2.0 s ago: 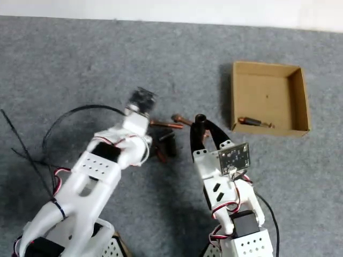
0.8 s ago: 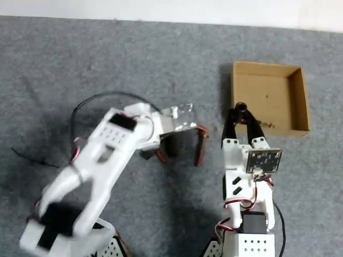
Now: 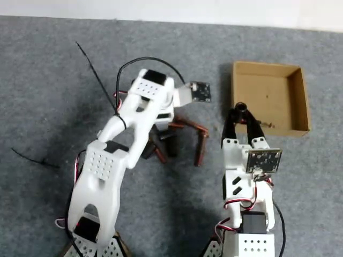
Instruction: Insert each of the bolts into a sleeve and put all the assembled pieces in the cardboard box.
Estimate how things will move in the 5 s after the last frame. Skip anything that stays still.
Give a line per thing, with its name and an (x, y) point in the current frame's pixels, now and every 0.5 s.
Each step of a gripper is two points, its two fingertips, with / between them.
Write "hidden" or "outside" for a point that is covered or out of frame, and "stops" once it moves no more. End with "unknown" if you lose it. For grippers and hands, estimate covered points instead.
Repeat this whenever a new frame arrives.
copper bolt: (167, 124) (167, 123) (161, 115) (131, 120) (101, 126) (107, 131) (114, 135) (113, 136) hidden (108, 135) (108, 134)
left gripper: (160, 120)/(162, 144) (161, 121)/(162, 132) (156, 112)/(156, 120) (125, 118)/(127, 126) (95, 123)/(98, 132) (94, 118)/(100, 124) (92, 113)/(103, 116) (107, 134)/(120, 123) (114, 146)/(129, 131) (108, 144)/(122, 128) (110, 141)/(122, 125)

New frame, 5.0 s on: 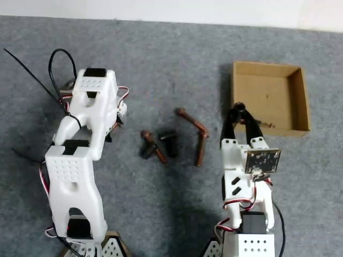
copper bolt: (108, 134) (97, 133) (95, 133) (95, 133) (95, 133) (94, 131) (95, 132) hidden hidden (118, 154) (118, 154)
left gripper: (110, 141)/(122, 125) (99, 140)/(110, 121) (97, 141)/(108, 123) (88, 132)/(117, 128) (85, 128)/(118, 138) (81, 130)/(111, 136) (87, 130)/(108, 136) (90, 126)/(97, 130) (98, 127)/(109, 133) (107, 128)/(122, 135) (111, 141)/(128, 140)

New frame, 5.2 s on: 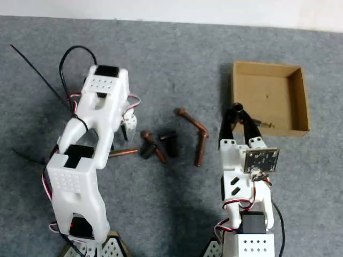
left gripper: (111, 149)/(129, 143) (110, 142)/(129, 136) (107, 149)/(121, 140) (108, 162)/(121, 153) (107, 163)/(119, 153) (106, 161)/(116, 150) stops

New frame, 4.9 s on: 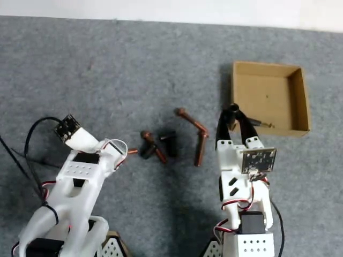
copper bolt: (118, 154) (118, 152) (118, 151) (118, 152) (115, 158) (105, 134) (115, 130) (125, 126) (133, 120) (145, 122) (150, 122)
black sleeve: (233, 112) (233, 112) (233, 112) (231, 112) (230, 112) (230, 112) (221, 113) (209, 118) (185, 134) (170, 144) (171, 144)
left gripper: (108, 161)/(117, 150) (108, 159)/(116, 149) (108, 157)/(115, 147) (108, 157)/(115, 149) (108, 157)/(114, 152) (96, 131)/(103, 125) (108, 126)/(116, 121) (119, 121)/(129, 117) (126, 115)/(136, 111) (139, 117)/(148, 113) (143, 116)/(153, 112)
right gripper: (226, 112)/(239, 112) (226, 112)/(239, 112) (226, 112)/(239, 112) (224, 112)/(237, 112) (223, 112)/(236, 112) (223, 112)/(236, 112) (215, 115)/(227, 113) (203, 119)/(215, 116) (179, 136)/(190, 130) (165, 146)/(175, 138) (165, 146)/(175, 138)

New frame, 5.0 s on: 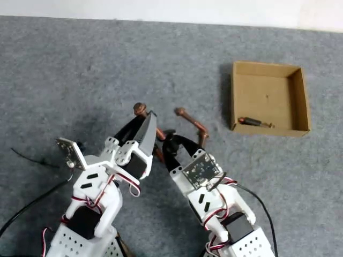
copper bolt: (150, 122) (153, 124) (153, 124) (157, 128) (151, 128) (154, 130) (155, 131) (155, 132) (156, 132) (157, 137) (160, 142)
black sleeve: (170, 144) (171, 146) (171, 146) (170, 155) (171, 152) (172, 152) (172, 153) (171, 154) (170, 155) stops
left gripper: (143, 116)/(153, 111) (146, 119)/(155, 114) (146, 119)/(155, 115) (150, 122)/(160, 119) (144, 123)/(153, 119) (148, 124)/(157, 121) (150, 125)/(159, 122) (150, 125)/(159, 122) (150, 126)/(159, 123) (151, 131)/(160, 127) (155, 137)/(163, 133)
right gripper: (165, 146)/(175, 138) (165, 147)/(176, 139) (165, 148)/(176, 139) (163, 157)/(174, 149) (165, 154)/(176, 146) (165, 154)/(176, 146) (165, 155)/(176, 147) (164, 156)/(176, 148) stops

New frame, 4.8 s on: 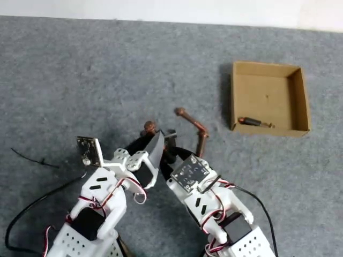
copper bolt: (158, 139) (162, 148) (162, 149) (162, 149) (168, 151) (176, 149) (185, 143) (193, 138) stops
black sleeve: (169, 156) (170, 156) (170, 156) (170, 156) (171, 154) (177, 149) (185, 143) (193, 137) stops
left gripper: (153, 133)/(161, 130) (158, 144)/(167, 140) (158, 145)/(168, 141) (159, 145)/(168, 141) (158, 146)/(183, 148) (146, 139)/(174, 144) (127, 127)/(144, 129) (108, 115)/(113, 114) (107, 122)/(112, 122) (108, 128)/(112, 128) (109, 130)/(113, 130)
right gripper: (162, 158)/(174, 149) (163, 157)/(175, 149) (163, 158)/(175, 149) (163, 158)/(175, 149) (165, 156)/(176, 147) (170, 150)/(182, 142) (178, 143)/(190, 136) (186, 135)/(198, 130) stops

